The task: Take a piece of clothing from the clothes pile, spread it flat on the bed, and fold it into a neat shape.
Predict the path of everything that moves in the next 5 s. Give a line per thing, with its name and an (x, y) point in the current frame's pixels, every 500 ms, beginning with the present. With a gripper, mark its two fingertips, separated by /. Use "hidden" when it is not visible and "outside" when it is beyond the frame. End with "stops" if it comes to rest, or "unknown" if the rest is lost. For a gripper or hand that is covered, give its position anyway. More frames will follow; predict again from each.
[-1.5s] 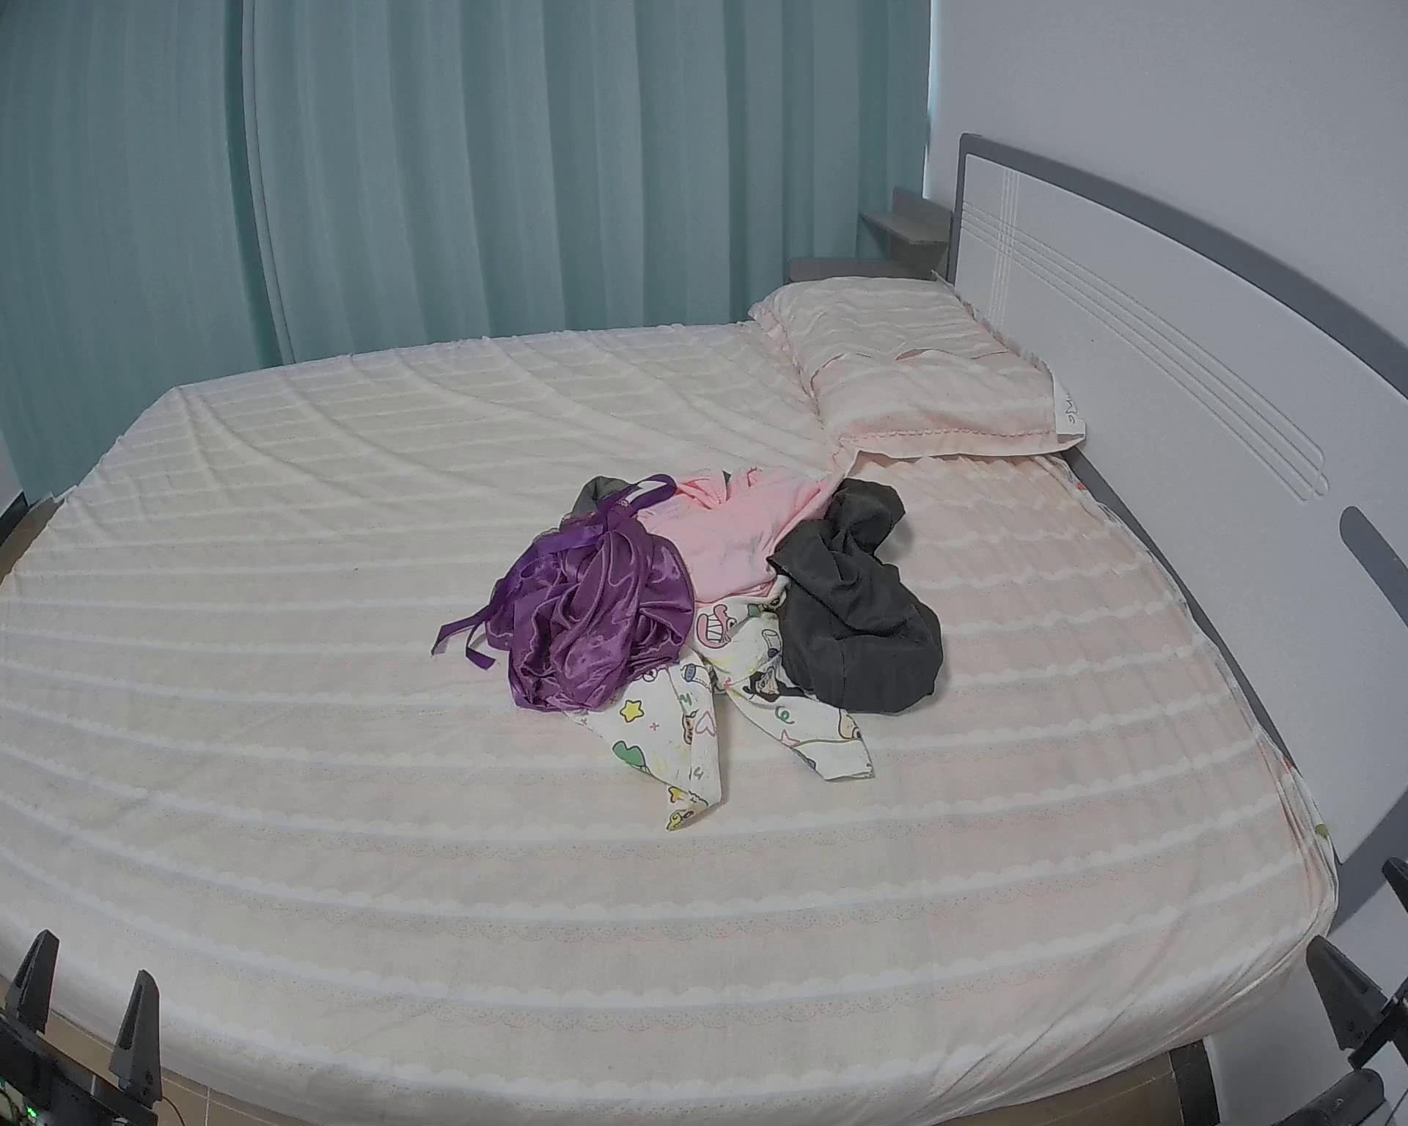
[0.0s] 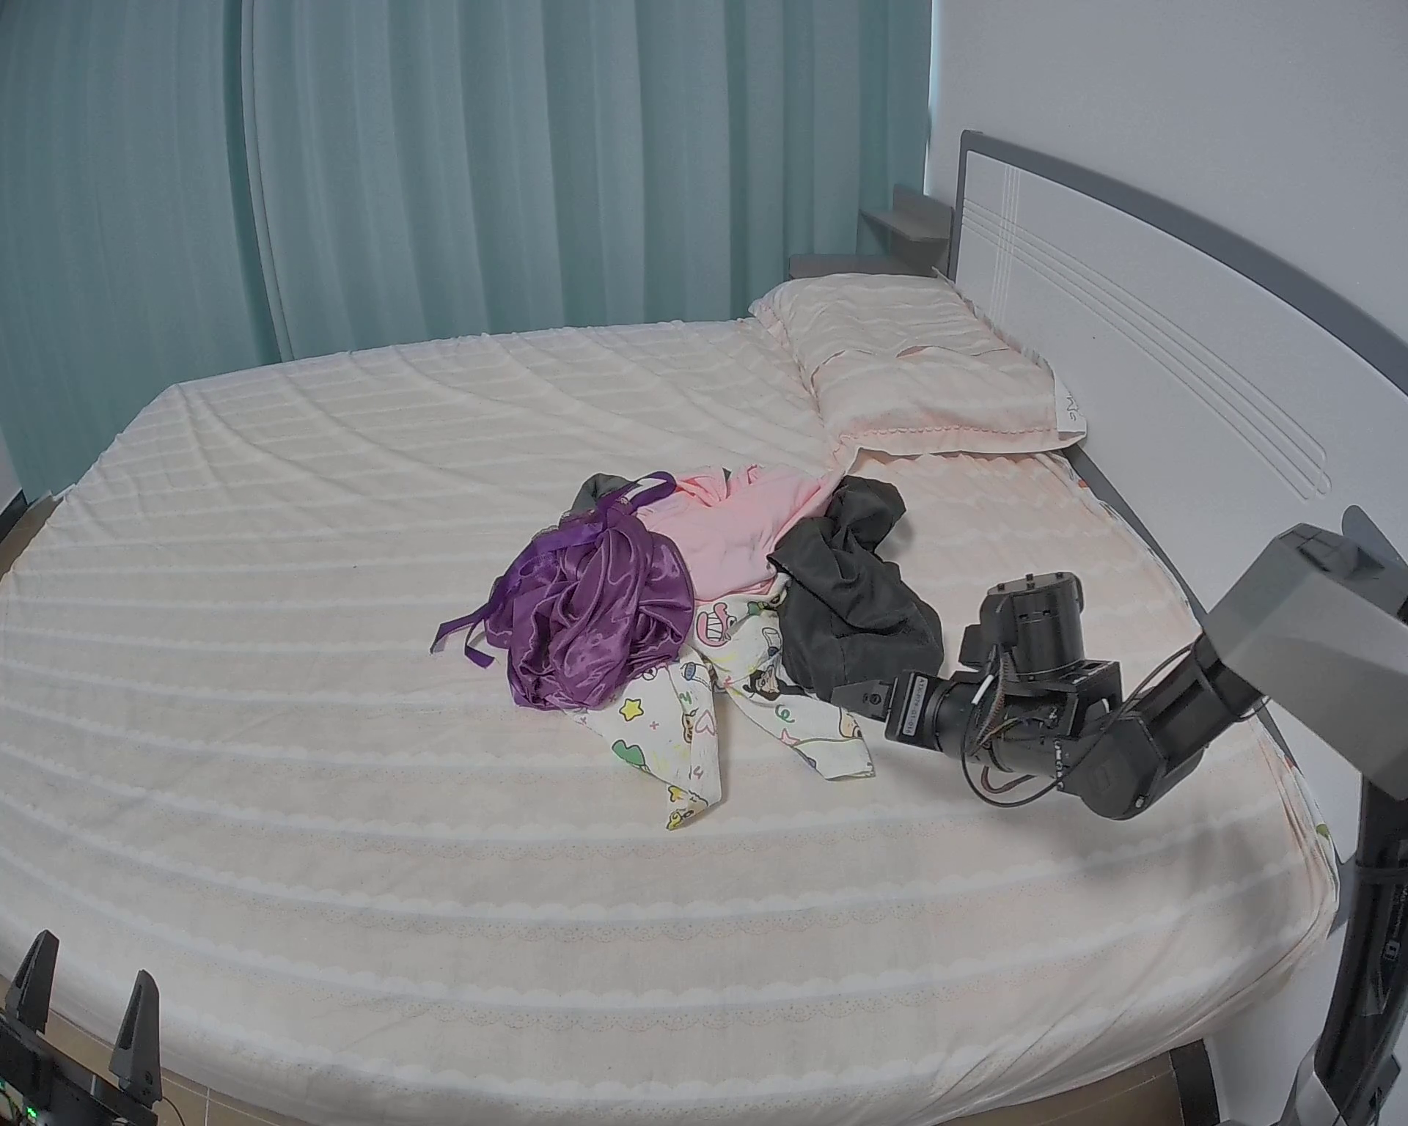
white cartoon-print shirt: (704, 660) (704, 660) (704, 660) (712, 665) (748, 688) (788, 737) (802, 761) (803, 761) (801, 759) (801, 757) (810, 750)
robot's left gripper: (52, 936)/(145, 974) (52, 936)/(145, 974) (52, 936)/(145, 974) (52, 936)/(145, 974) (52, 936)/(145, 974) (55, 935)/(151, 979) (31, 846)/(134, 943) (251, 832)/(354, 945) (509, 828)/(632, 911) (655, 839)/(788, 882) (649, 760)/(780, 763)
robot's right gripper: (841, 694)/(926, 719) (781, 731)/(867, 749) (798, 750)/(824, 754) (831, 759)/(838, 759) (895, 791)/(901, 792) (1004, 904)/(1006, 904) (1078, 923)/(1078, 922) (1087, 884)/(1086, 883) (1075, 848)/(1074, 848) (1067, 826)/(1065, 826) (1081, 802)/(1080, 803)

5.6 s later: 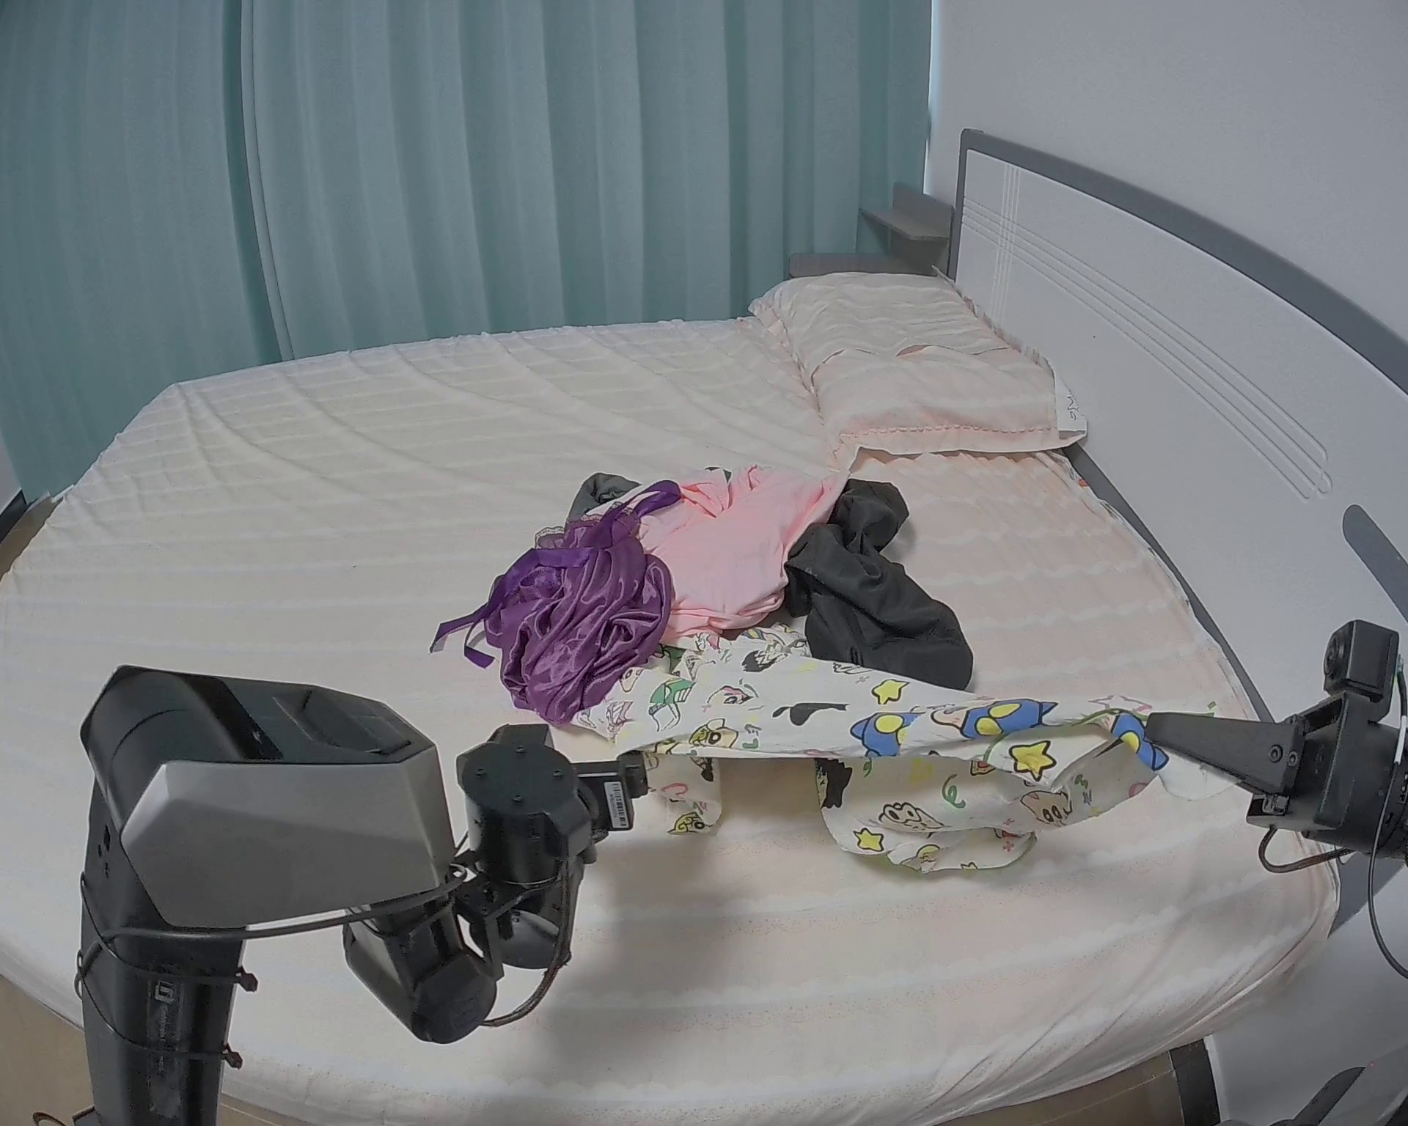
white cartoon-print shirt: (825, 741) (817, 750) (809, 759) (798, 768) (786, 778) (784, 776) (800, 763) (807, 759) (809, 753) (811, 743) (813, 734)
robot's left gripper: (505, 733)/(622, 726) (431, 775)/(550, 789) (358, 760)/(478, 792) (421, 842)/(541, 883) (504, 867)/(616, 896) (468, 919)/(579, 962) (506, 894)/(617, 934) (546, 888)/(650, 933) (521, 874)/(622, 919) (578, 878)/(588, 882) (504, 791)/(511, 793)
robot's right gripper: (1153, 720)/(1151, 722) (1168, 715)/(1167, 717) (1166, 718)/(1165, 721) (1152, 730)/(1151, 733) (1151, 732)/(1150, 735) (1161, 689)/(1160, 692) (1180, 620)/(1178, 624) (1178, 606)/(1176, 610) (1172, 610)/(1170, 614) (1166, 617)/(1165, 622) (1162, 621)/(1162, 626)

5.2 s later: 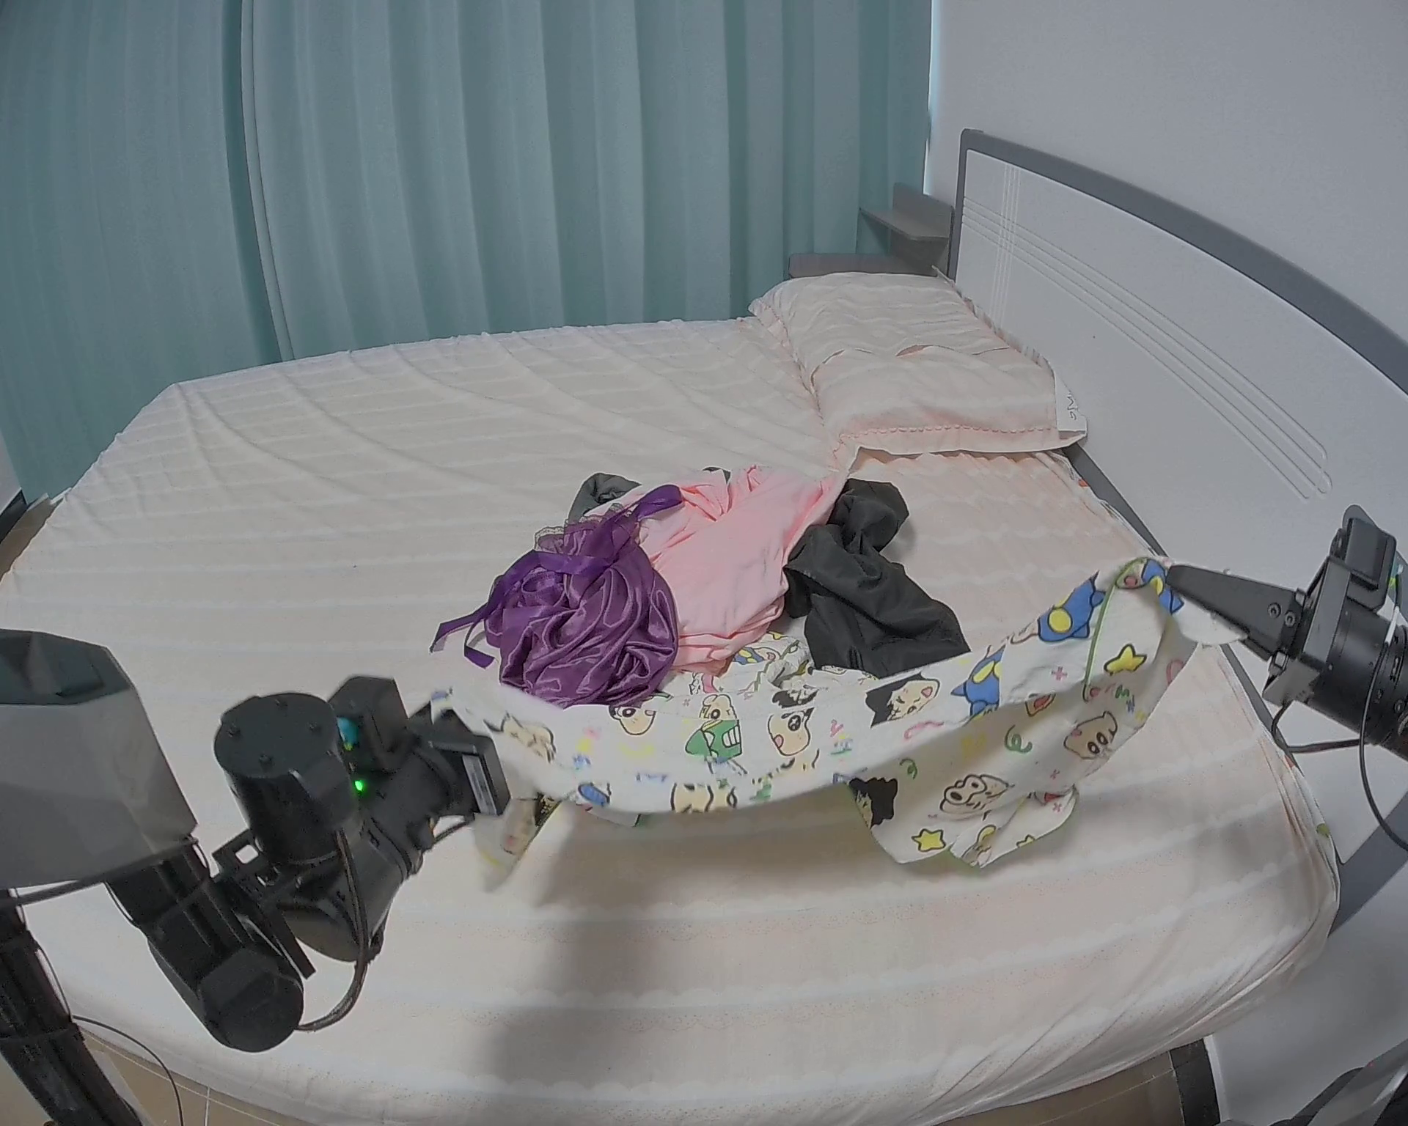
white cartoon-print shirt: (814, 730) (792, 671) (750, 790) (749, 797) (743, 781) (738, 769) (755, 767) (791, 766) (806, 779) (816, 796) (829, 812)
purple satin garment: (581, 614) (581, 616) (583, 620) (583, 617) (586, 589) (589, 575) (618, 574) (692, 574) (778, 571) (865, 568) (948, 570)
pink garment: (722, 556) (722, 559) (724, 563) (722, 560) (720, 537) (719, 525) (749, 522) (818, 523) (893, 523) (966, 524) (1032, 526)
dark charcoal garment: (878, 600) (878, 600) (878, 600) (875, 597) (865, 571) (861, 559) (888, 557) (955, 556) (1026, 559) (1093, 560) (1151, 559)
robot's left gripper: (465, 692)/(473, 692) (392, 530)/(400, 527) (457, 702)/(465, 700) (494, 768)/(501, 766) (495, 774)/(502, 773) (486, 783)/(493, 781) (475, 767)/(482, 764) stops
robot's right gripper: (1173, 573)/(1172, 578) (1195, 479)/(1194, 484) (1060, 685)/(1060, 689) (1023, 718)/(1024, 721) (1028, 711)/(1029, 714) (1029, 711)/(1030, 714) (1034, 704)/(1035, 708) (1044, 682)/(1045, 686) (1032, 696)/(1033, 700) stops

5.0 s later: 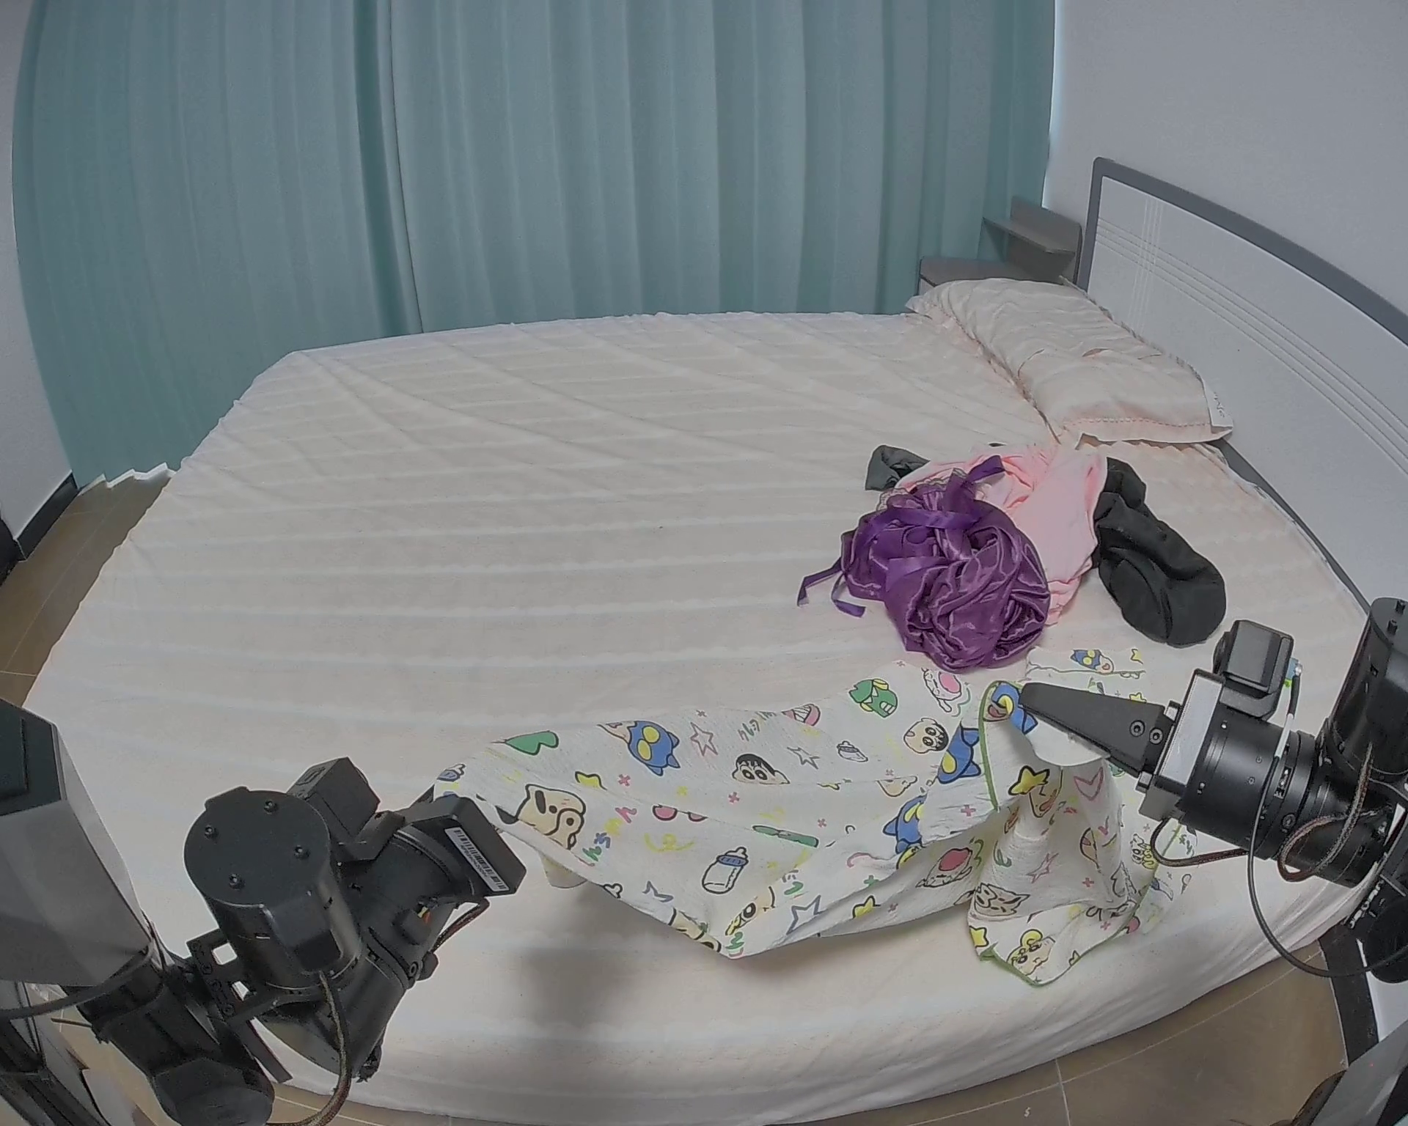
white cartoon-print shirt: (829, 812) (837, 827) (845, 838) (847, 809) (832, 781) (891, 785) (820, 758) (793, 743) (777, 732) (779, 792) (781, 831)
purple satin garment: (948, 570) (1020, 568) (1078, 567) (1069, 550) (1045, 512) (1041, 508) (1041, 508) (1047, 516) (1056, 526) (1085, 578) (1096, 598)
pink garment: (1032, 526) (1087, 522) (1133, 523) (1124, 508) (1100, 477) (1096, 473) (1096, 473) (1103, 481) (1113, 490) (1142, 530) (1148, 543)
dark charcoal garment: (1151, 559) (1201, 555) (1241, 554) (1232, 541) (1206, 510) (1201, 506) (1201, 506) (1209, 515) (1219, 526) (1254, 565) (1263, 583)
robot's left gripper: (477, 762)/(484, 760) (478, 764)/(485, 762) (480, 766)/(487, 764) (492, 770)/(500, 769) (484, 742)/(492, 740) (374, 611)/(382, 610) (221, 452)/(228, 447) (346, 474)/(354, 470) (429, 453)/(436, 448) (463, 510)/(470, 506) (483, 597)/(491, 593)
robot's right gripper: (1028, 692)/(1030, 696) (1030, 691)/(1032, 694) (1031, 691)/(1032, 695) (1040, 683)/(1041, 687) (1112, 634)/(1110, 637) (1332, 492)/(1323, 495) outside (1206, 227)/(1205, 234) (1094, 318)/(1096, 324) (1043, 369)/(1046, 374) (1000, 445)/(1005, 452)

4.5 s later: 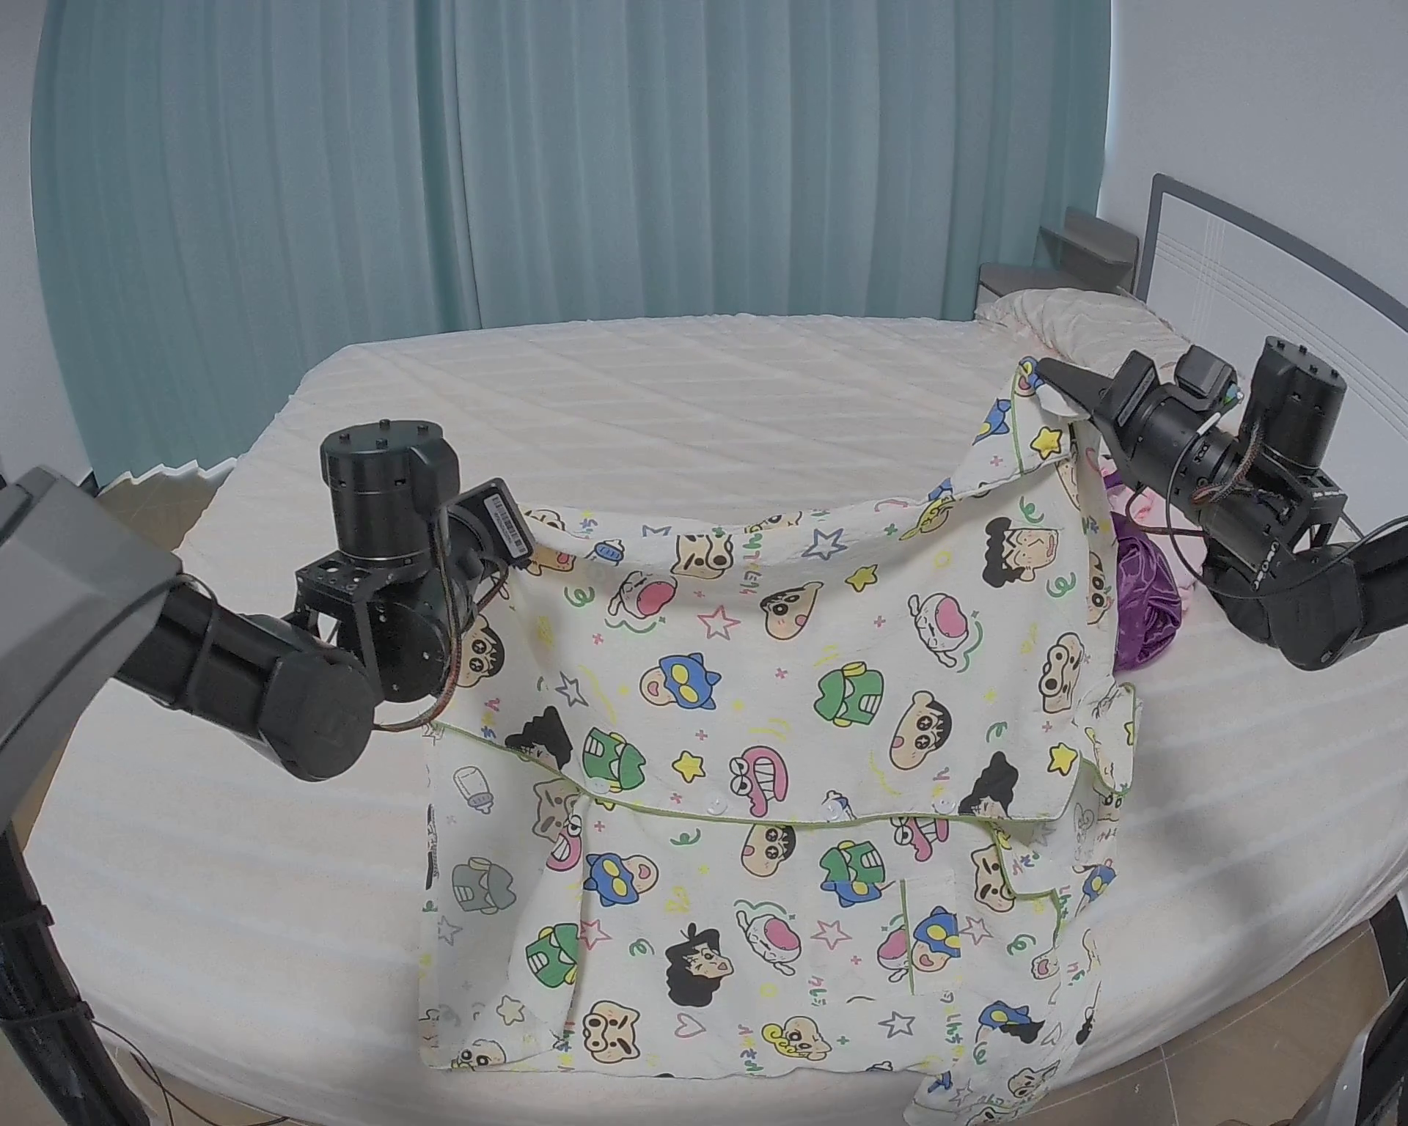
white cartoon-print shirt: (779, 792) (781, 831) (768, 875) stops
robot's left gripper: (463, 510)/(470, 506) (483, 597)/(491, 593) (431, 647)/(519, 607) (370, 644)/(452, 598) (370, 741)/(450, 680) (410, 822)/(488, 755) (428, 840)/(509, 776) stops
robot's right gripper: (1043, 369)/(1046, 374) (1000, 445)/(1005, 452) (957, 454)/(1009, 517) (973, 542)/(1026, 603) (1066, 687)/(1115, 746) (1061, 746)/(1092, 823) (1032, 734)/(1059, 818) (1039, 785)/(1041, 790) (1043, 724)/(1046, 729) (1024, 694)/(1028, 698) (994, 667)/(1048, 726)

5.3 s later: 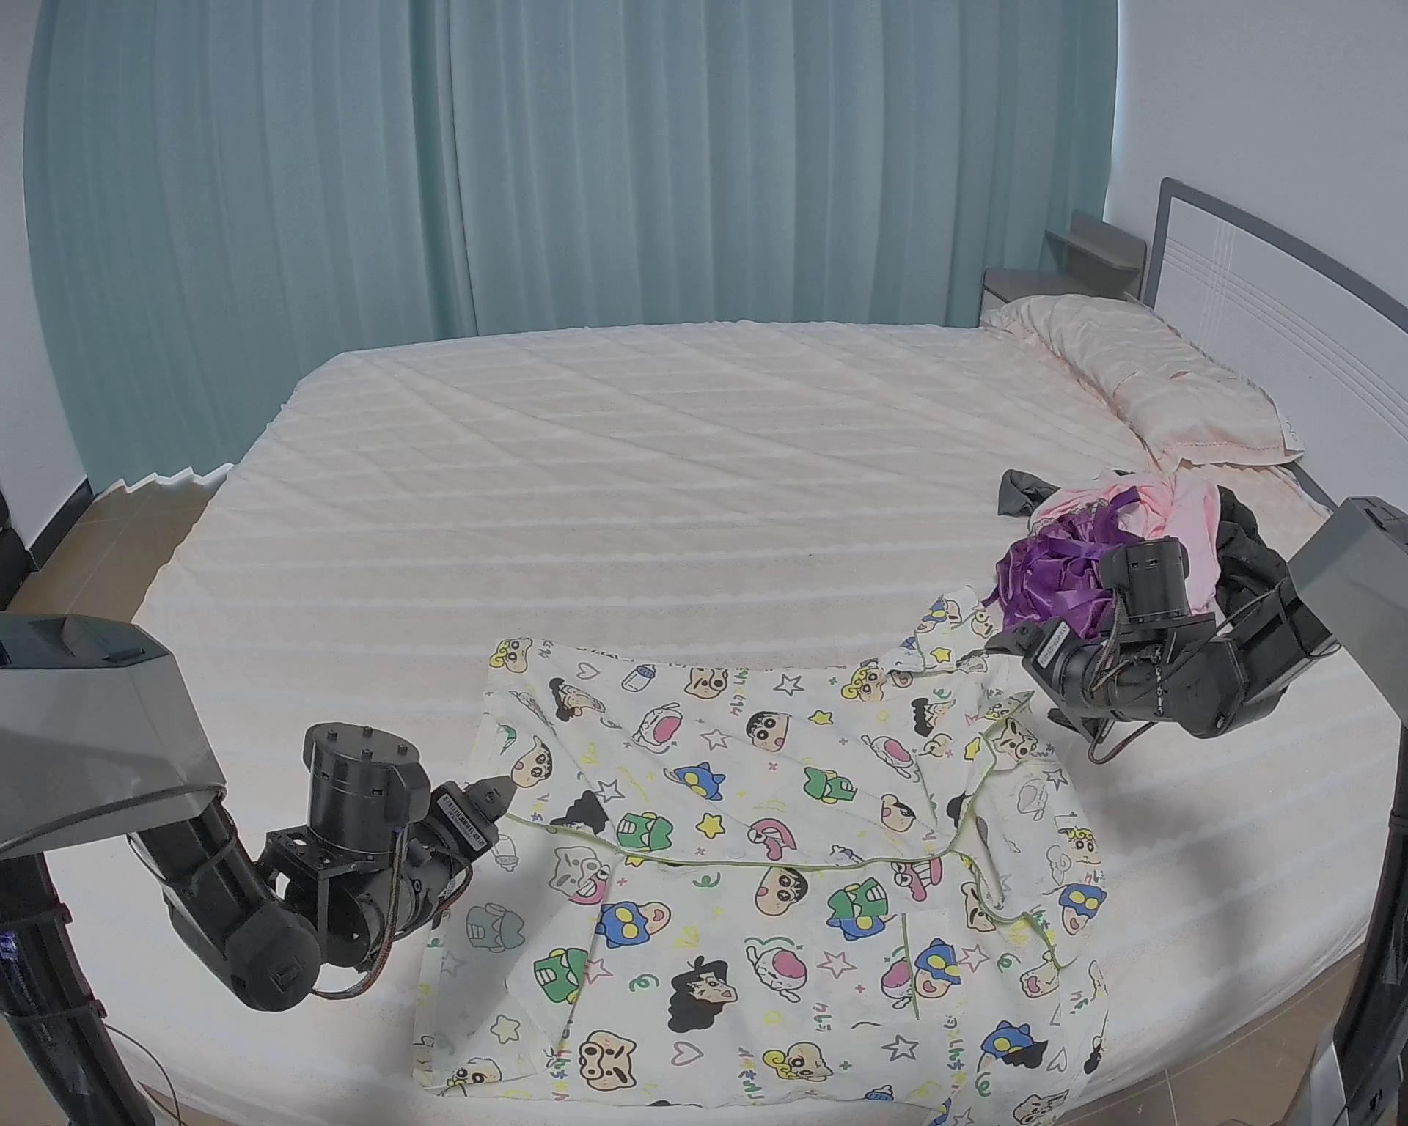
robot's left gripper: (427, 849)/(506, 786) (428, 850)/(508, 788) (428, 851)/(508, 788) (428, 852)/(508, 789) (431, 856)/(511, 793) (437, 860)/(517, 798) (460, 872)/(545, 812) stops
robot's right gripper: (992, 648)/(1050, 713) (918, 714)/(991, 771) (868, 719)/(944, 772) (849, 703)/(923, 759) (964, 732)/(1041, 778) (1045, 774)/(1117, 806) (1030, 804)/(1098, 830) (1062, 814)/(1080, 824) (1093, 798)/(1096, 800) (1148, 788)/(1151, 790) (1169, 784)/(1172, 786)

